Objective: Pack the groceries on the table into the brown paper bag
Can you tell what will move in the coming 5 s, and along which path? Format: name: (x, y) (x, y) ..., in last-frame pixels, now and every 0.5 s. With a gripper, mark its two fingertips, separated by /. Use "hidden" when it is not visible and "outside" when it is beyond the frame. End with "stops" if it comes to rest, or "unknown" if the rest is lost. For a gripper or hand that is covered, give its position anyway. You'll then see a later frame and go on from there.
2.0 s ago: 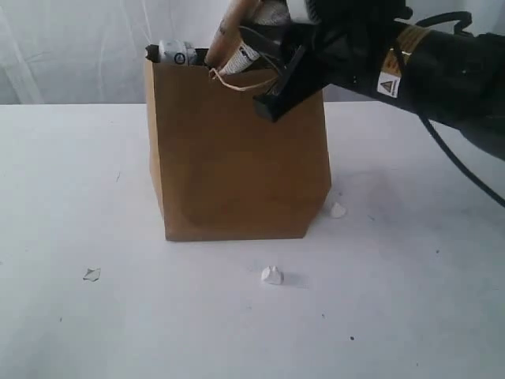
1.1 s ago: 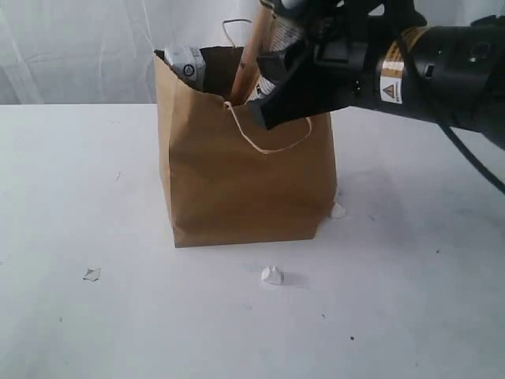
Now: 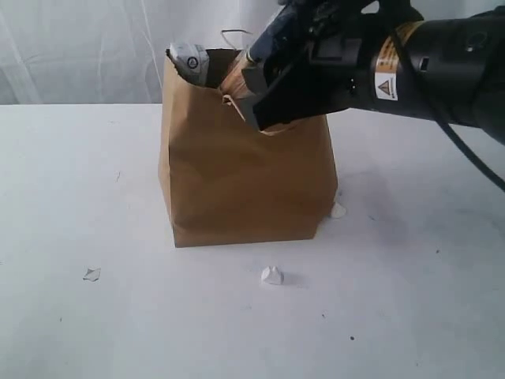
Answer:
blue spaghetti packet: (265, 54) (278, 55) (292, 63) (295, 63) (285, 60) (275, 58) (288, 63) (296, 64) stops
robot's right gripper: (246, 77)/(294, 51) (265, 79)/(315, 53) (278, 98)/(328, 72) (283, 98)/(333, 72) (255, 85)/(305, 60) (246, 86)/(302, 60) (257, 111)/(312, 85) (280, 128)/(336, 102) (332, 148)/(392, 120) (426, 166)/(494, 138) (412, 229)/(469, 196)

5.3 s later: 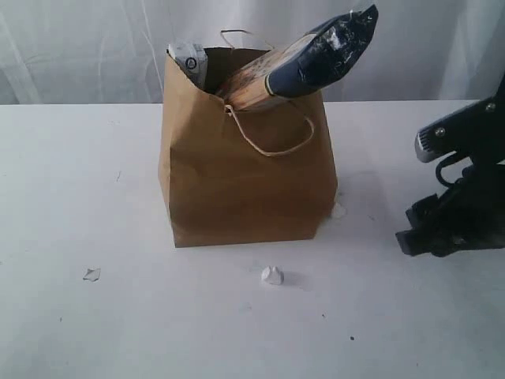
white garlic bulb: (338, 210) (338, 210) (338, 210) (338, 210) (338, 210) (338, 210) hidden hidden (356, 195) (401, 128) hidden
robot's right gripper: (413, 219)/(466, 196) (378, 221)/(425, 221) (367, 206)/(405, 213) (349, 215)/(384, 216) (343, 228)/(372, 213) (341, 229)/(366, 208) (335, 226)/(359, 204) (337, 219)/(350, 208) (366, 229)/(366, 228) (404, 139)/(405, 139) outside

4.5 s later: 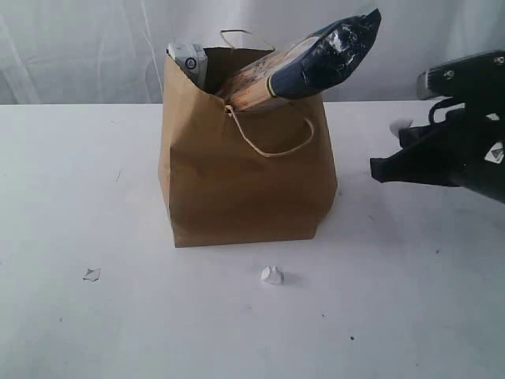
white garlic bulb: (401, 128) hidden hidden hidden hidden (222, 82) hidden hidden hidden hidden hidden
robot's right gripper: (404, 139)/(405, 139) outside outside outside outside (240, 20)/outside outside outside outside (472, 218)/outside (343, 313)/(371, 276)

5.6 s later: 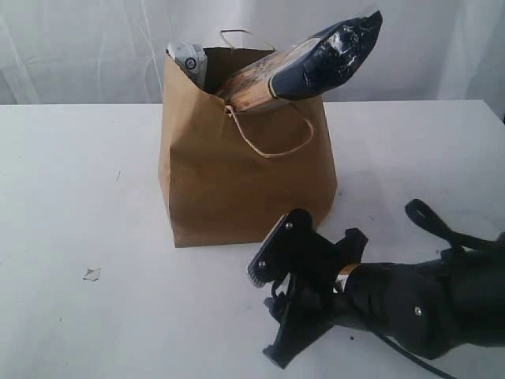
robot's right gripper: (271, 312)/(295, 277) (256, 291)/(282, 268) (250, 290)/(275, 270) (256, 265)/(263, 261) (259, 230)/(266, 225) (247, 166)/(254, 159) (268, 43)/(278, 35) outside (217, 25)/(220, 16) (215, 56)/(219, 47) (210, 65)/(232, 21)

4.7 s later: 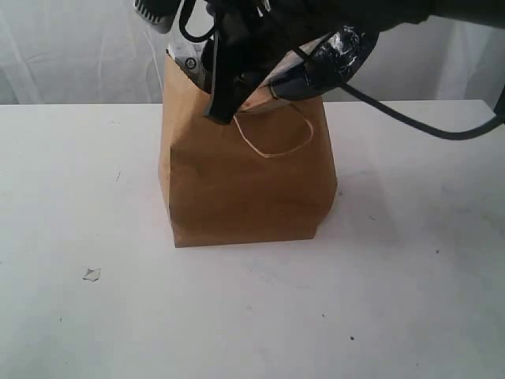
robot's right gripper: (212, 72)/(229, 31) (213, 40)/outside outside outside outside outside outside (468, 202)/outside (472, 251)/outside (497, 273)/outside (503, 272)/outside

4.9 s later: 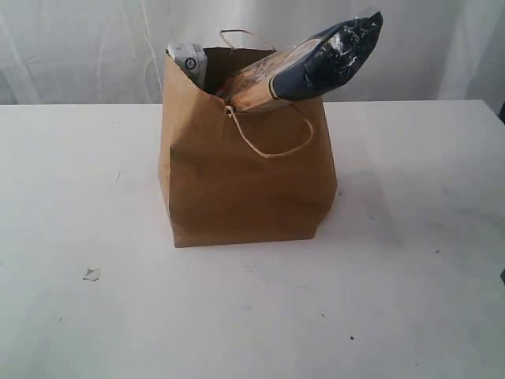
robot's right gripper: (503, 269)/outside (499, 279)/outside (498, 281)/outside (498, 282)/outside outside stops

